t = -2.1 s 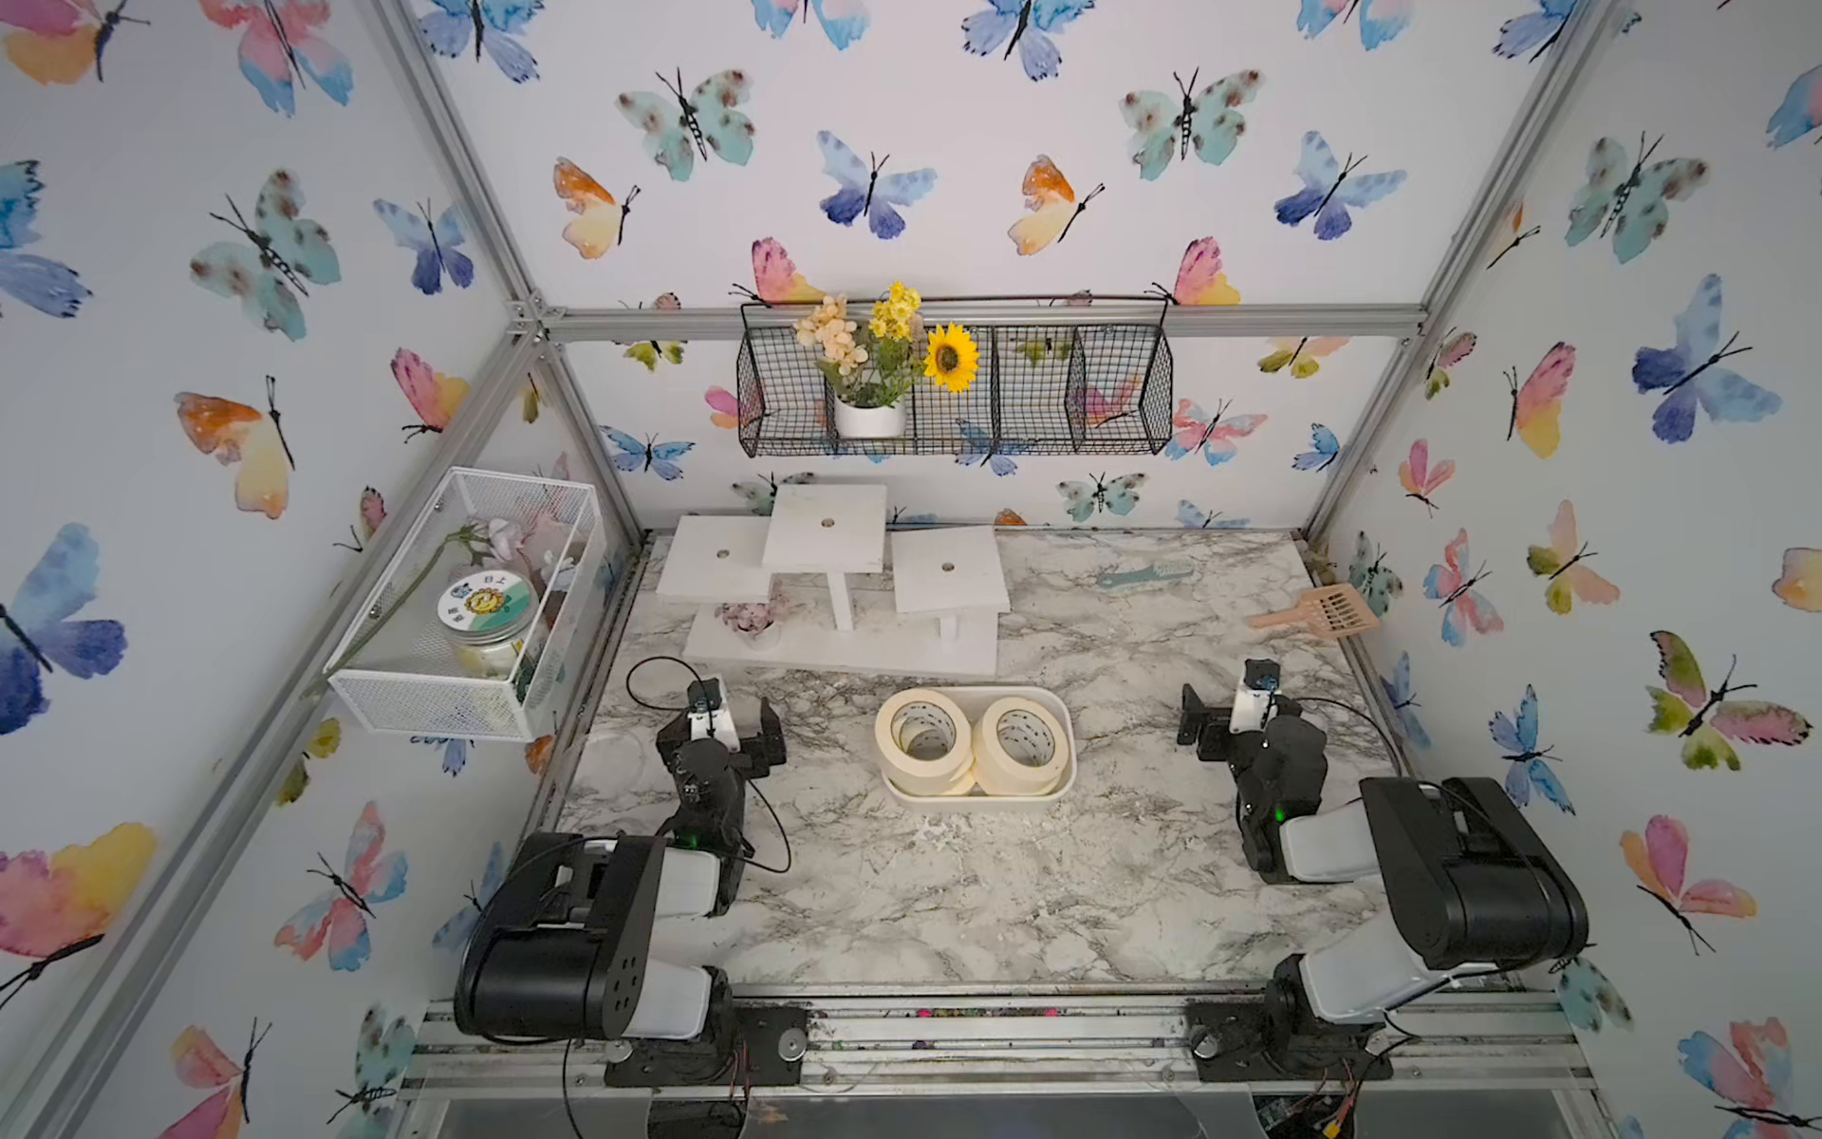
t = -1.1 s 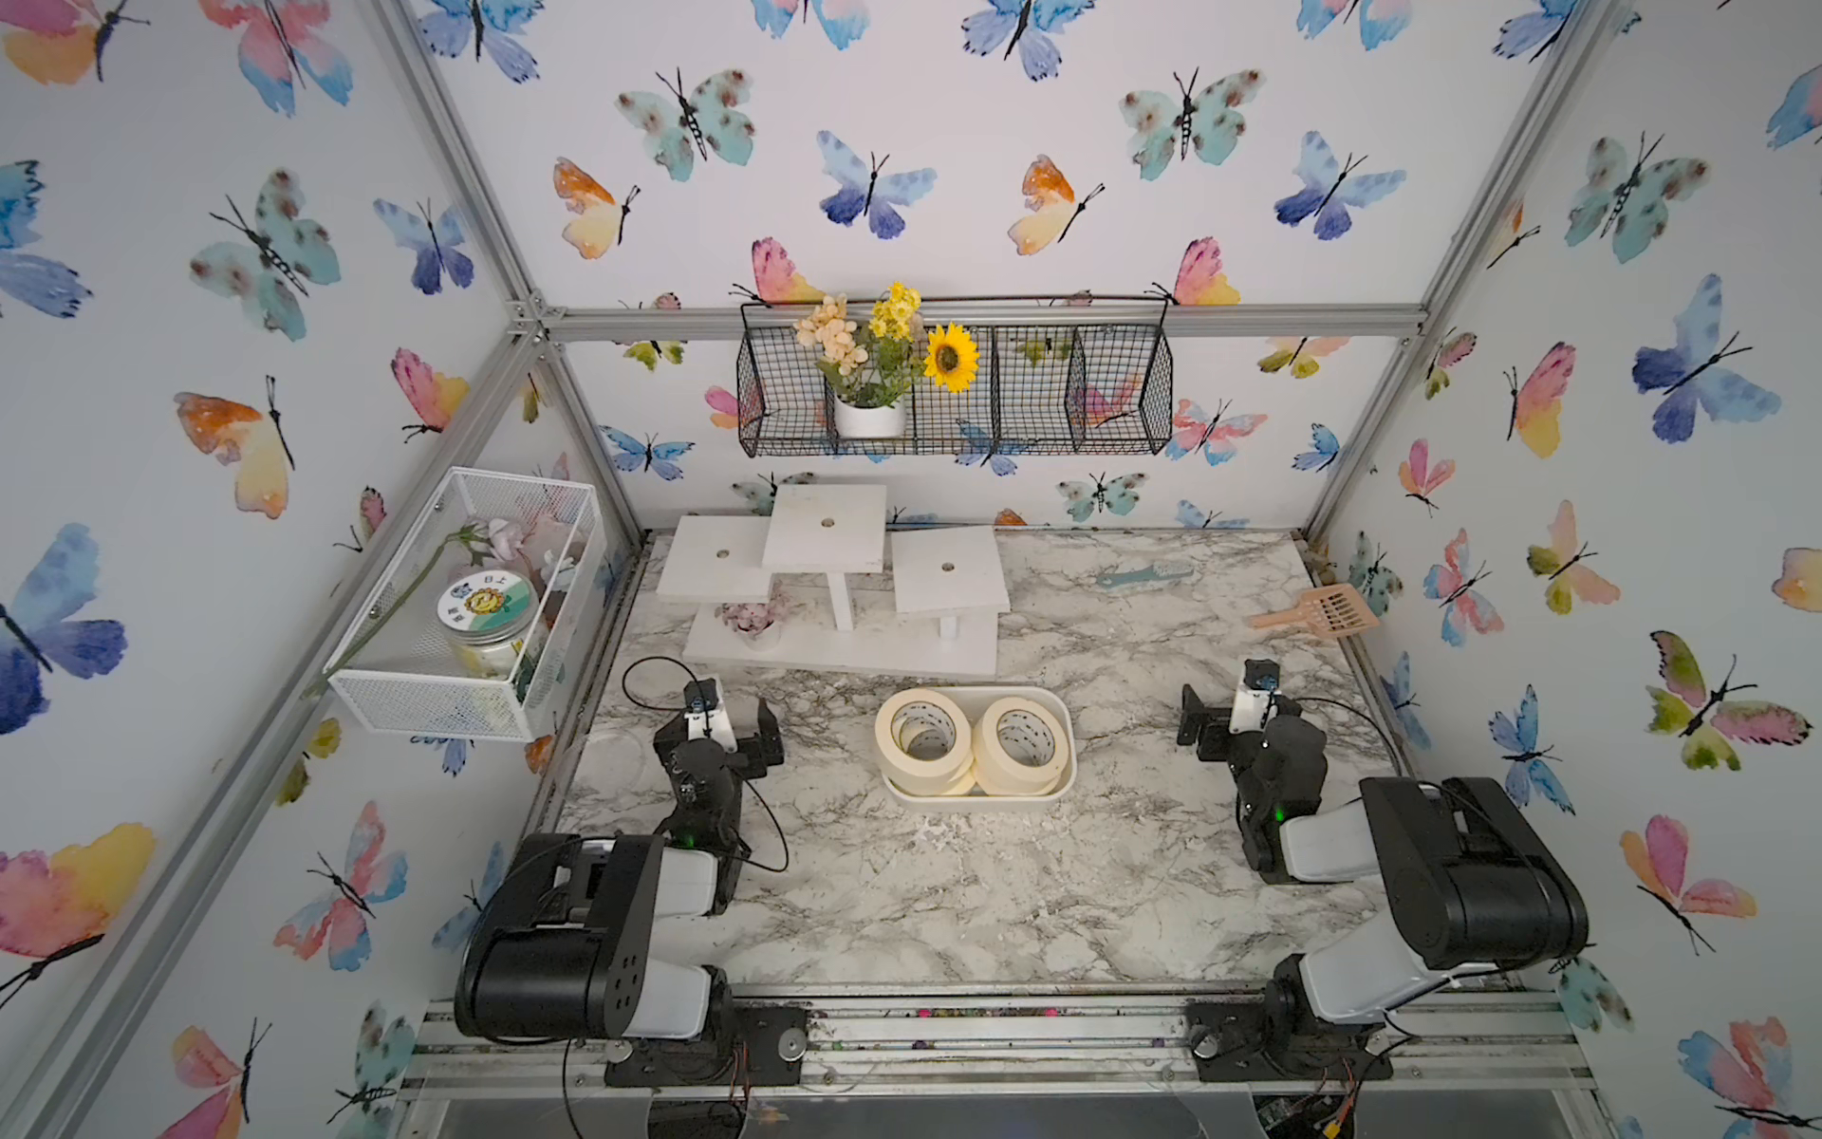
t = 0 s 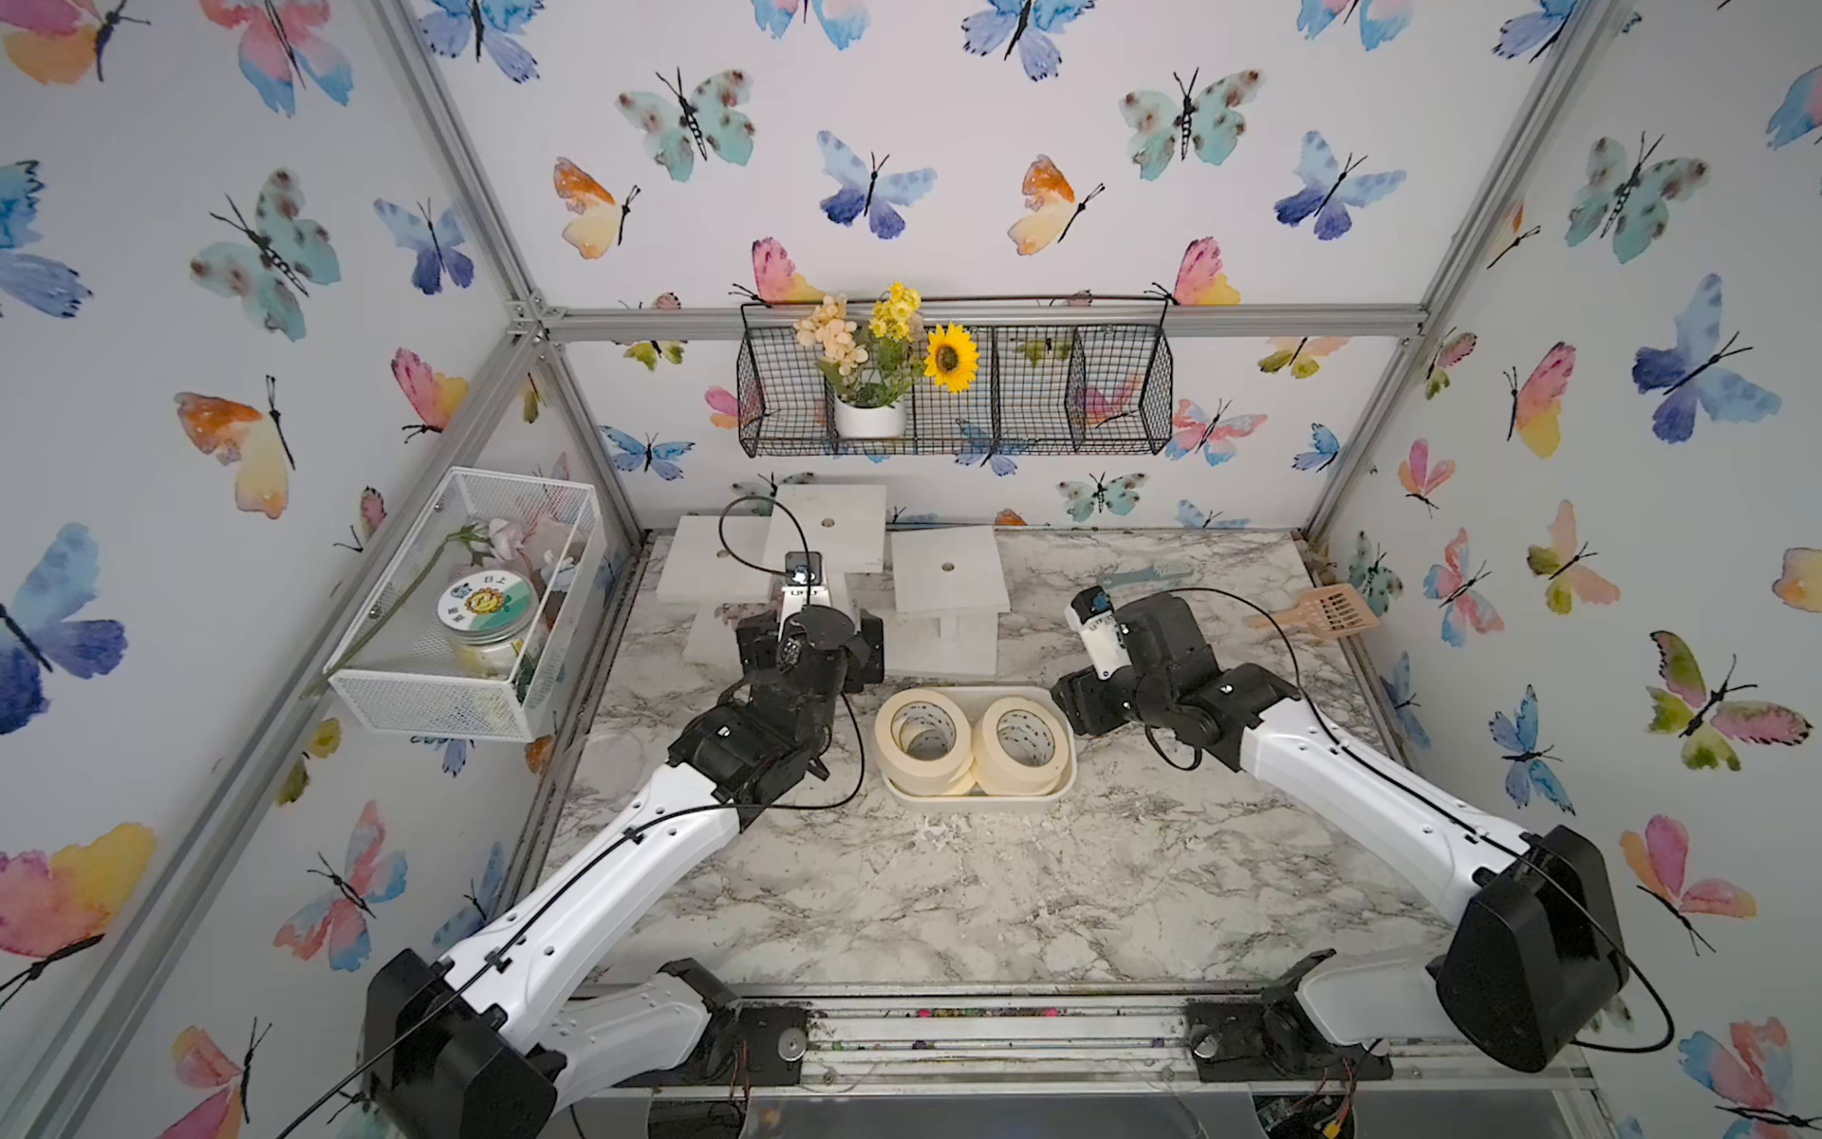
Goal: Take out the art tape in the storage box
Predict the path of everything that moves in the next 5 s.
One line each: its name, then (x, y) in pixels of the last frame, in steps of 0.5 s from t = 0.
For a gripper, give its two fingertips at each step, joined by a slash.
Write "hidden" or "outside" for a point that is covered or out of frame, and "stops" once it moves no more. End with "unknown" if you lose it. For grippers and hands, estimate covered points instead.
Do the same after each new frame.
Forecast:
cream masking tape roll: (1022, 743) (1022, 743) (1022, 743) (1054, 721) (1094, 694) (1113, 690) stops
cream masking tape roll: (922, 735) (922, 735) (922, 735) (921, 734) (920, 732) (920, 732) (920, 732) (920, 732) (920, 732) (917, 725) (880, 706)
left gripper: (769, 615)/(865, 609) (775, 623)/(869, 617) (782, 631)/(873, 625) (796, 643)/(883, 638) (813, 655)/(895, 652) (826, 672)/(902, 670) (836, 693)/(905, 694) (847, 714)/(909, 717) (855, 730)/(913, 731) (861, 735)/(904, 733) (838, 712)/(860, 712)
right gripper: (1059, 703)/(1113, 669) (1047, 719)/(1091, 690) (1036, 734)/(1069, 711) (1070, 718)/(1097, 701) (1115, 693)/(1137, 684) (1136, 690)/(1158, 684) (1138, 697)/(1163, 691) (1139, 703)/(1168, 697) (1139, 700)/(1176, 695) (1139, 700)/(1179, 695) (1117, 709)/(1159, 699)

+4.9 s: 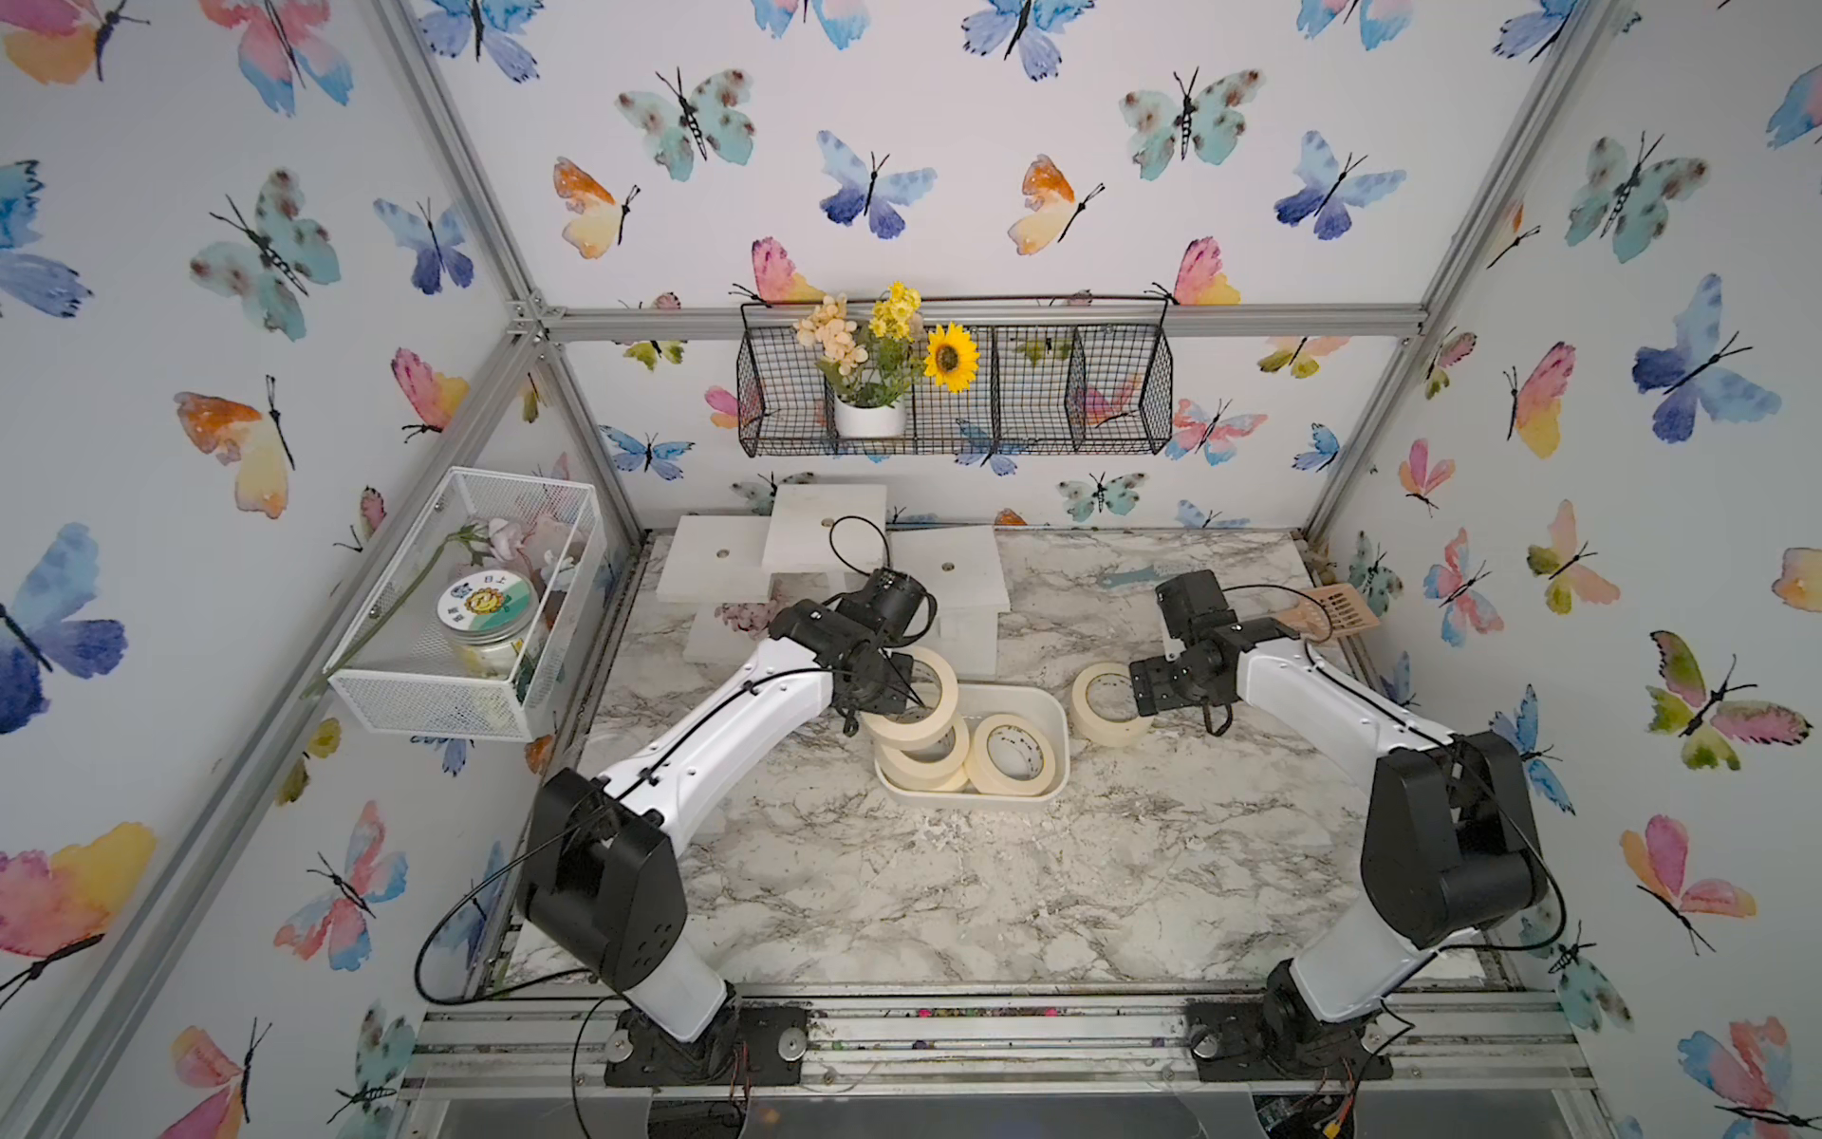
cream masking tape roll: (908, 698) (771, 738) (769, 755) stops
cream masking tape roll: (1011, 755) (1011, 755) (1011, 755) (1011, 755) (1011, 755) hidden (1219, 658) (1210, 690) stops
left gripper: (865, 703)/(888, 703) (729, 746)/(749, 746) (725, 761)/(753, 761) (723, 688)/(781, 688) (765, 656)/(836, 658) (830, 690)/(895, 695) (862, 722)/(919, 728) (871, 740)/(917, 744) (874, 748)/(913, 751) (876, 747)/(904, 749) (856, 729)/(878, 732)
right gripper: (1139, 700)/(1179, 695) (1033, 743)/(1079, 718) (1010, 771)/(1053, 748) (996, 780)/(1026, 763) (996, 780)/(1012, 768) (1079, 702)/(1095, 692) (1181, 663)/(1199, 657) (1171, 691)/(1190, 688) (1165, 686)/(1199, 683) (1167, 688)/(1208, 685) (1154, 698)/(1197, 691)

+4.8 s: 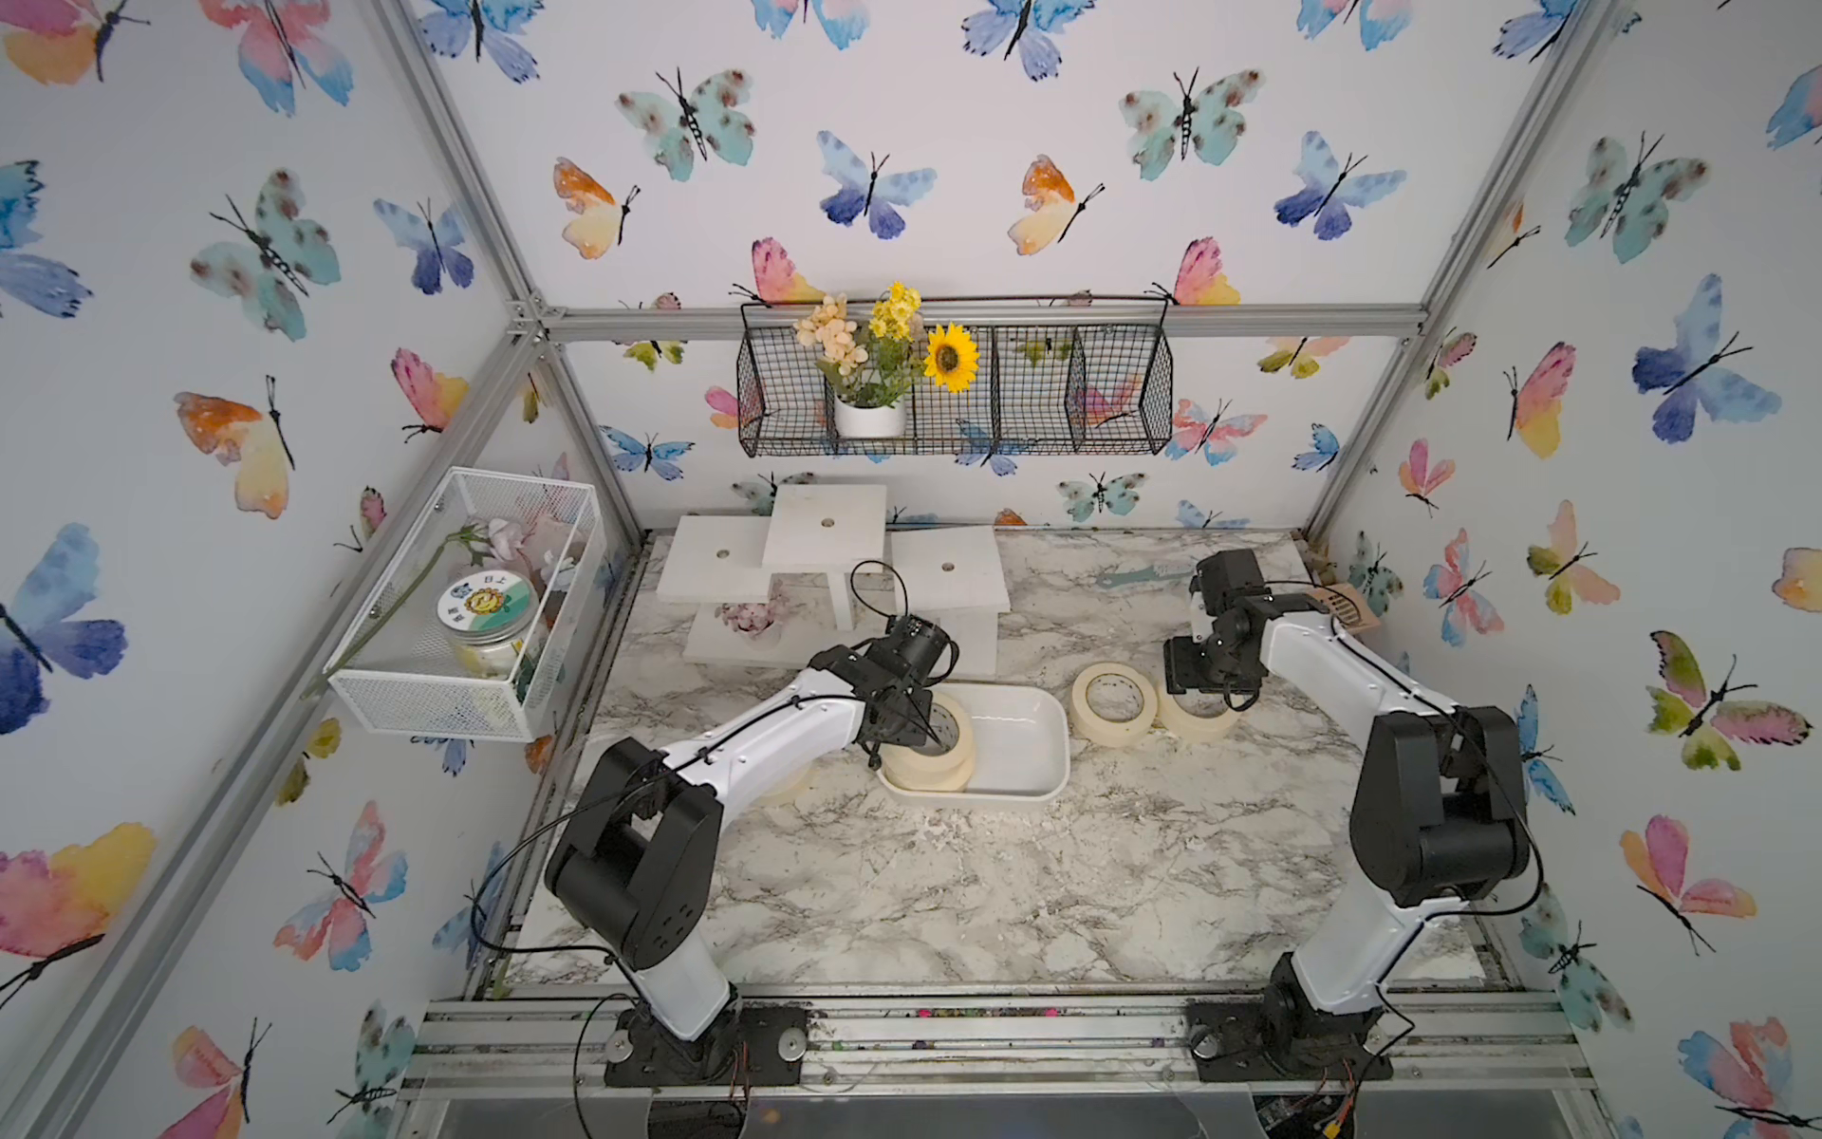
cream masking tape roll: (928, 740) (867, 704) (793, 715) (762, 745) stops
cream masking tape roll: (928, 755) (928, 755) (928, 755) (928, 755) (928, 755) (928, 755) (930, 758) (944, 745) (1053, 666) (1107, 659) (1110, 685)
left gripper: (880, 743)/(902, 746) (822, 709)/(843, 712) (749, 721)/(769, 723) (716, 753)/(736, 756) (712, 750)/(753, 753) (703, 707)/(768, 706) (724, 689)/(794, 690) (746, 687)/(815, 690) stops
right gripper: (1170, 695)/(1213, 692) (1129, 702)/(1173, 690) (1092, 710)/(1137, 693) (1082, 715)/(1127, 698) (1000, 730)/(1042, 709) (952, 753)/(988, 732) (951, 759)/(977, 742) (967, 741)/(987, 727) (1075, 664)/(1095, 656) (1130, 657)/(1150, 651) (1122, 682)/(1160, 672)

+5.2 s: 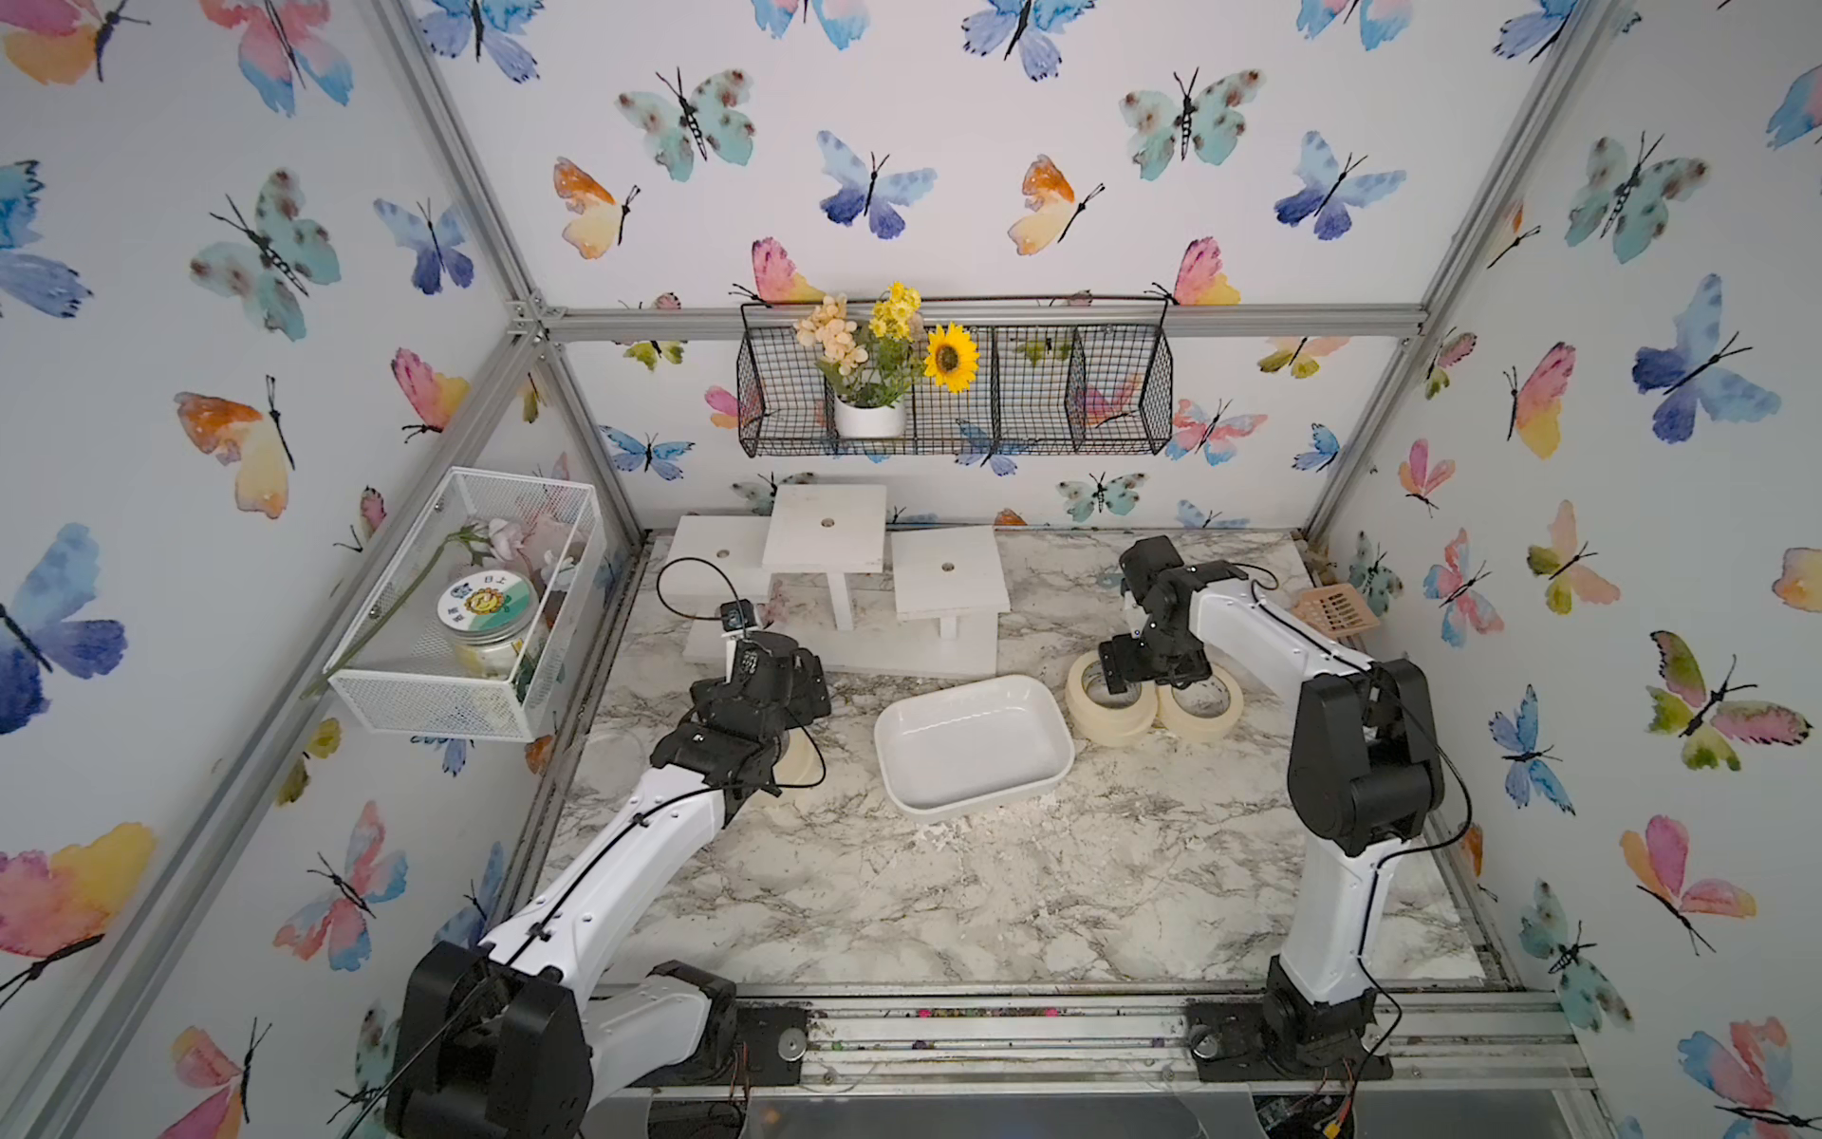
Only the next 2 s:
left gripper: (749, 683)/(817, 686) (680, 678)/(766, 669) (692, 709)/(771, 700) stops
right gripper: (1116, 689)/(1164, 678) (1184, 644)/(1267, 649) (1201, 649)/(1284, 661) (1197, 670)/(1278, 683) (1190, 709)/(1267, 718)

